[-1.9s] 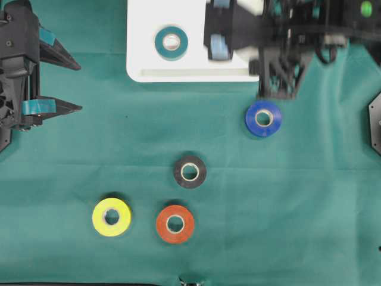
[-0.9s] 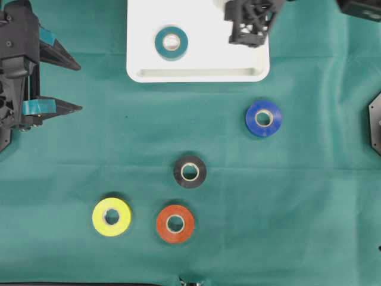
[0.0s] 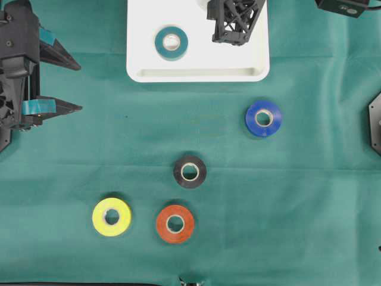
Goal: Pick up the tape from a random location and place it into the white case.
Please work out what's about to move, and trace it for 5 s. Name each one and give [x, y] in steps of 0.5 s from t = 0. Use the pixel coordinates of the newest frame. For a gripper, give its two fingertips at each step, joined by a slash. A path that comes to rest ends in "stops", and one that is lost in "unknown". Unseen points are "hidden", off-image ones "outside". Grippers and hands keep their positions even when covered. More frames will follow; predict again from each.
white tape roll: [215, 0] [212, 4] [209, 20] [209, 28] [209, 32] [210, 36] stops
robot's right gripper: [210, 13]/outside [208, 21]/[212, 4] [211, 39]/[215, 24] [205, 52]/[208, 38] [205, 56]/[207, 43] [202, 66]/[210, 33] [200, 62]/[208, 26] [209, 36]/outside [210, 23]/outside [210, 22]/outside [203, 57]/[209, 10]

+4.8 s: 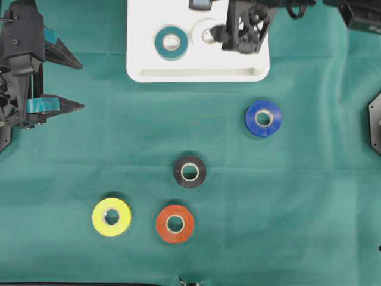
robot's left gripper: [81, 64]/[83, 111] [81, 64]/[83, 111] [81, 63]/[84, 110] [80, 62]/[83, 109] [80, 62]/[83, 109] [80, 62]/[83, 109] [83, 87]/[78, 136] [84, 126]/[68, 176] [87, 129]/[70, 179] [125, 144]/[109, 195] [185, 171]/[168, 225]
robot's right gripper: [208, 33]/outside [198, 103]/[200, 56] [203, 121]/[205, 74] [258, 115]/[263, 68] [303, 111]/[308, 63] [305, 111]/[309, 63] [305, 111]/[309, 63] [304, 112]/[309, 64] [304, 111]/[309, 64] [303, 112]/[307, 65] [302, 113]/[306, 65]

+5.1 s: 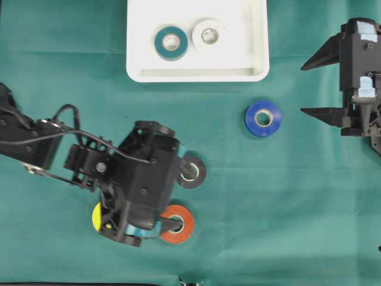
robot's left gripper: [193, 174]/[176, 229] [210, 187]/[193, 244] [205, 186]/[188, 241] [198, 192]/[180, 245] [197, 192]/[180, 244] [193, 192]/[177, 241] [193, 198]/[178, 242] [196, 198]/[182, 239] [194, 193]/[181, 232] [189, 193]/[178, 227] [181, 203]/[178, 212]

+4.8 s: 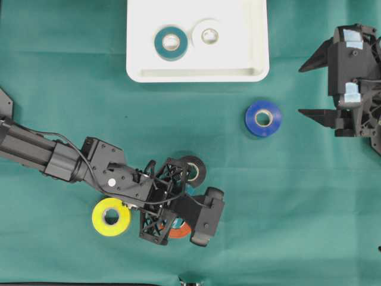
red tape roll: [176, 220] [173, 221] [171, 223] [169, 224] [160, 236] [151, 248] [149, 253] [149, 253] [158, 239] [175, 166] [172, 108]
robot's left gripper: [181, 203]/[178, 212] [181, 203]/[178, 212] [177, 202]/[173, 211] [178, 205]/[174, 215] [176, 212]/[171, 224] [168, 221]/[162, 233] [167, 226]/[161, 239] [167, 226]/[161, 240] [169, 221]/[163, 234] [183, 145]/[181, 158] [176, 62]/[177, 74]

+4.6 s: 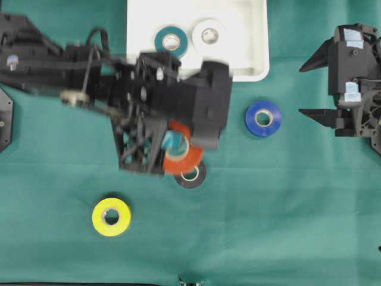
red tape roll: [178, 148] [170, 97] [163, 47] [157, 39] [156, 42] [152, 61] stops
robot's left gripper: [183, 128]/[181, 141] [172, 46]/[174, 59] [160, 13]/[163, 25] [155, 16]/[158, 27] [155, 21]/[158, 31] [151, 45]/[153, 54] [151, 46]/[153, 54] [150, 41]/[154, 55] [146, 30]/[158, 65] [144, 28]/[155, 64] [141, 10]/[153, 51]

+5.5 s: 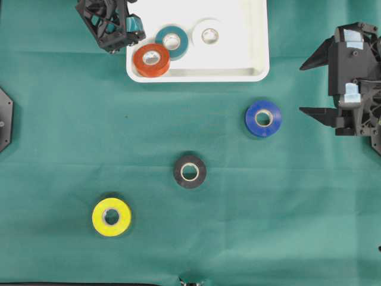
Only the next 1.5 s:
robot's left gripper: outside/[146, 41] outside/[146, 44] [148, 39]/[153, 87] [151, 52]/[155, 101]

